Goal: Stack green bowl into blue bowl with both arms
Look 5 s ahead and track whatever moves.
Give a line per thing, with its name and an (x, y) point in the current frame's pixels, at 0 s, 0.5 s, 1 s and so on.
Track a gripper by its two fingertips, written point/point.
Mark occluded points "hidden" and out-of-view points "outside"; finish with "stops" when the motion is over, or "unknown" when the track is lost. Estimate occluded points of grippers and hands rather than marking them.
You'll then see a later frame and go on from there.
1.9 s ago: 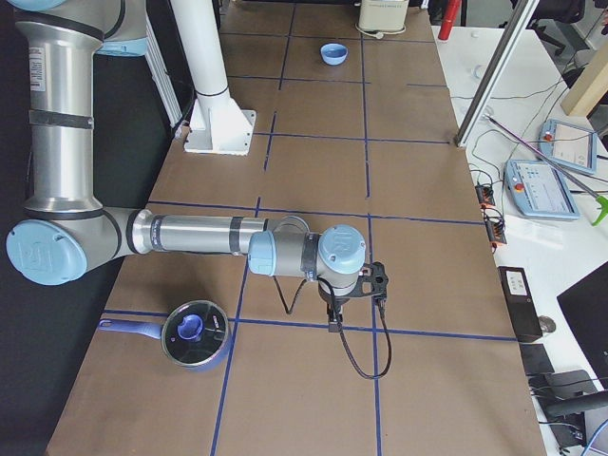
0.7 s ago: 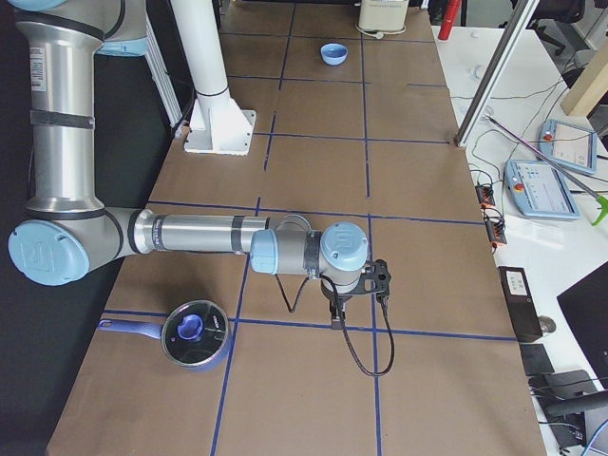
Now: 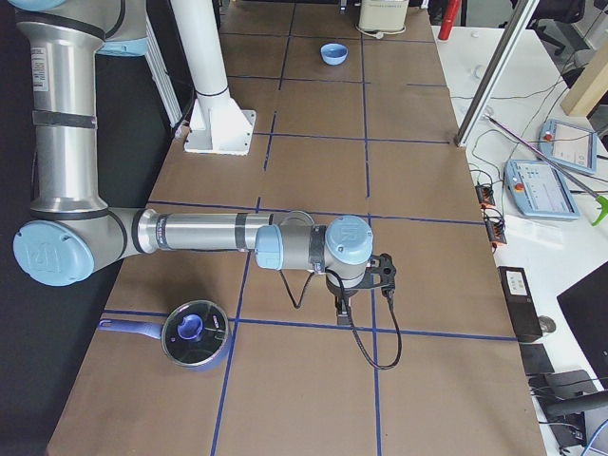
blue bowl: (333, 54) (333, 54) (335, 56) (339, 61) (344, 66) (341, 82) (332, 106) (323, 129) stops
robot's left gripper: (340, 10)/(341, 17) (333, 34)/(335, 41) (330, 47)/(332, 53) (330, 52)/(330, 52) (338, 54)/(338, 54) (331, 89)/(332, 89) (320, 115)/(320, 116) (319, 119)/(320, 121) (326, 99)/(333, 107) (330, 68)/(336, 76) (331, 57)/(335, 66)
robot's right gripper: (340, 282)/(341, 316) (341, 280)/(343, 314) (341, 280)/(343, 315) (342, 278)/(344, 312) (346, 271)/(349, 305) (345, 272)/(348, 306) (348, 265)/(351, 299) (349, 262)/(352, 296) (347, 262)/(350, 296) (338, 252)/(336, 283) (324, 247)/(319, 275)

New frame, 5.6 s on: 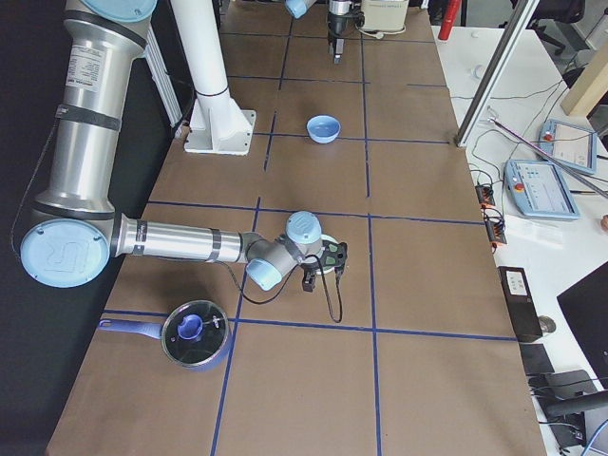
green bowl: (321, 254) (325, 243) (329, 231) (330, 188) (331, 145) (332, 102) (325, 113) hidden hidden hidden hidden
robot's left gripper: (331, 57)/(335, 65) (330, 58)/(334, 66) (330, 58)/(334, 67) (330, 57)/(335, 66) (330, 52)/(334, 61) (332, 49)/(337, 59) (336, 38)/(339, 49) (337, 30)/(340, 42) (339, 22)/(341, 33) (343, 2)/(341, 12) outside
robot's right gripper: (317, 260)/(312, 285) (318, 266)/(315, 279) (324, 249)/(324, 251) (351, 173)/(351, 174) (345, 130)/(345, 131) (327, 122)/(327, 123) (322, 128)/(322, 129) (328, 123)/(326, 133) (343, 123)/(337, 144) (344, 139)/(344, 159) (353, 182)/(358, 206)

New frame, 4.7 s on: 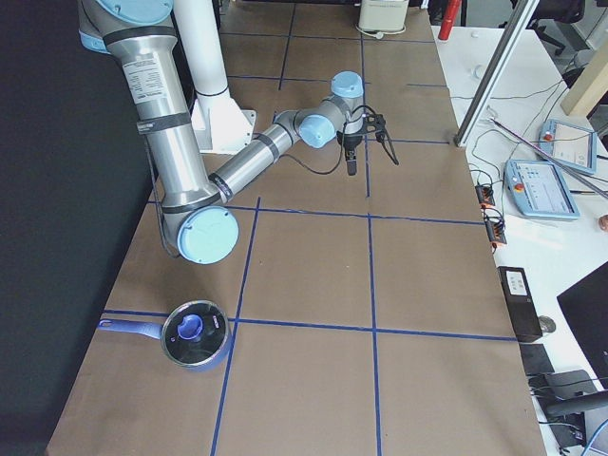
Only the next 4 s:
robot's left gripper: outside/(341, 4) outside outside stops
robot's right gripper: (350, 154)/(351, 175) (349, 208)/(355, 234) (337, 244)/(341, 274) (337, 274)/(339, 306) (333, 299)/(334, 334) (334, 303)/(333, 339) (333, 306)/(331, 343) stops

